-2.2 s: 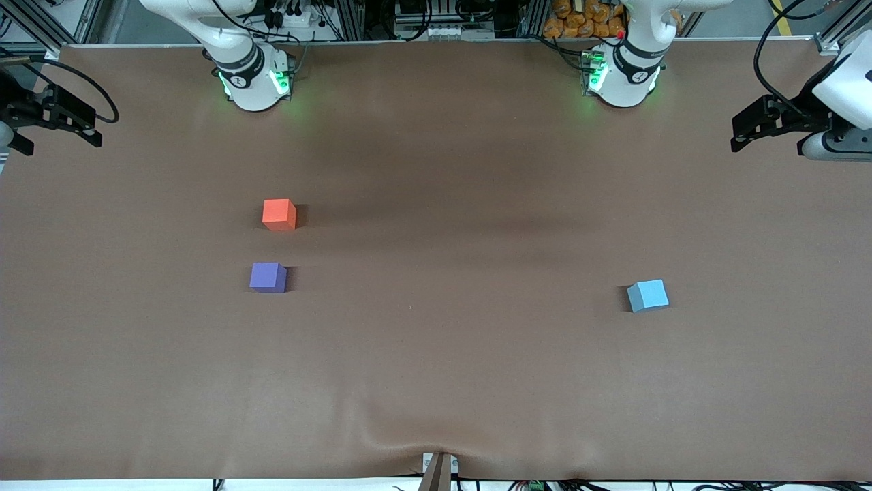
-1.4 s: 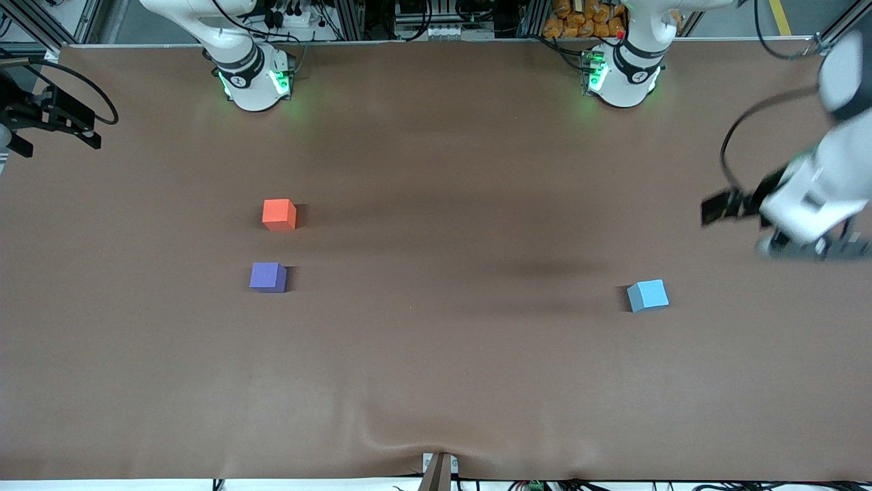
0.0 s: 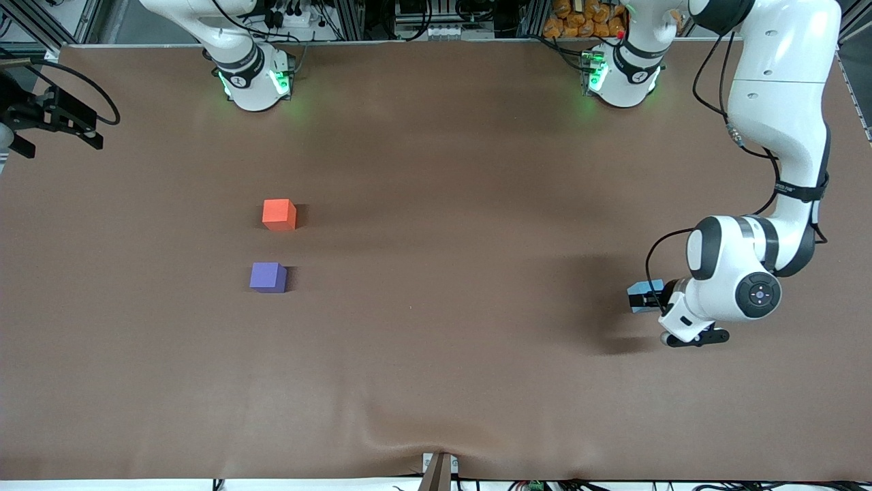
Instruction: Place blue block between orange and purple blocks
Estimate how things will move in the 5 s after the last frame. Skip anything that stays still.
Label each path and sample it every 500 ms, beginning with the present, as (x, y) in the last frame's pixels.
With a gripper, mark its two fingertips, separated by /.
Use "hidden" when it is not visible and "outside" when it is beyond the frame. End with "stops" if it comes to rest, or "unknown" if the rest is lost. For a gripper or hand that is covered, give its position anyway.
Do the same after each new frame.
light blue block: (647, 296) (647, 296) (625, 303) hidden hidden hidden (417, 225) stops
robot's left gripper: (634, 300)/(670, 296) (632, 294)/(660, 291) (616, 302)/(639, 301) (495, 253)/(517, 253) (419, 221)/(439, 221) (395, 222)/(426, 222) (444, 236)/(489, 232) (610, 258)/(659, 252) (715, 226)/(769, 227) (733, 191)/(789, 198) (711, 176)/(769, 183)
robot's right gripper: (37, 152)/(100, 144) (38, 153)/(101, 144) (39, 153)/(102, 144) (39, 153)/(102, 144) (39, 153)/(102, 144) (39, 153)/(102, 144) (44, 157)/(105, 148) (89, 192)/(142, 182) (239, 216)/(281, 206) (341, 219)/(380, 213) (387, 225)/(423, 222)

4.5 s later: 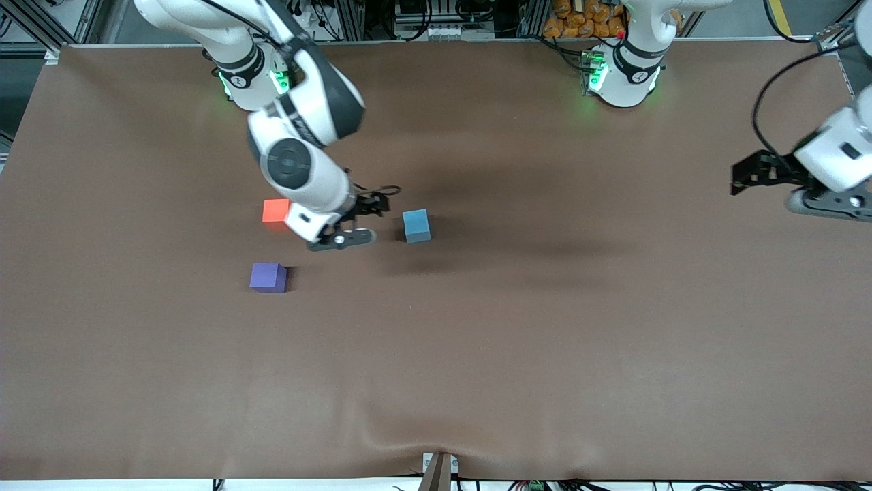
light blue block: (417, 225) (417, 225) (417, 225) (401, 229) (369, 237) (307, 241) (263, 244) (265, 243) stops
robot's left gripper: (733, 191)/(789, 198) (711, 176)/(769, 183) (717, 172)/(776, 178) stops
robot's right gripper: (341, 219)/(380, 213) (387, 225)/(423, 222) (401, 224)/(436, 222) (408, 228)/(428, 226) (353, 227)/(375, 227) (271, 239)/(293, 242) (248, 242)/(269, 244) (251, 240)/(271, 241) (254, 240)/(274, 241) (257, 241)/(276, 242) (261, 243)/(280, 244)

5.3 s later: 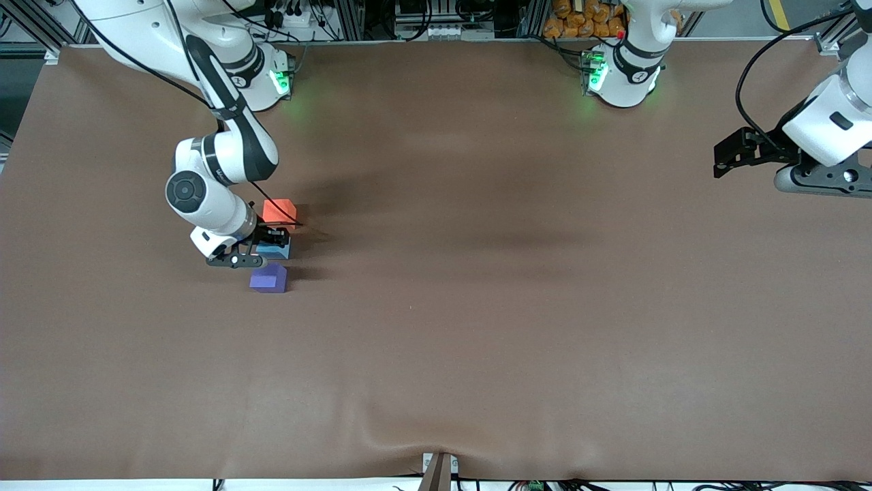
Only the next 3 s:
robot's right gripper: (262, 244)/(281, 244) (264, 245)/(284, 245) (249, 239)/(284, 239) (191, 247)/(235, 248) (83, 217)/(136, 222) (26, 160)/(87, 166) (47, 138)/(106, 143)

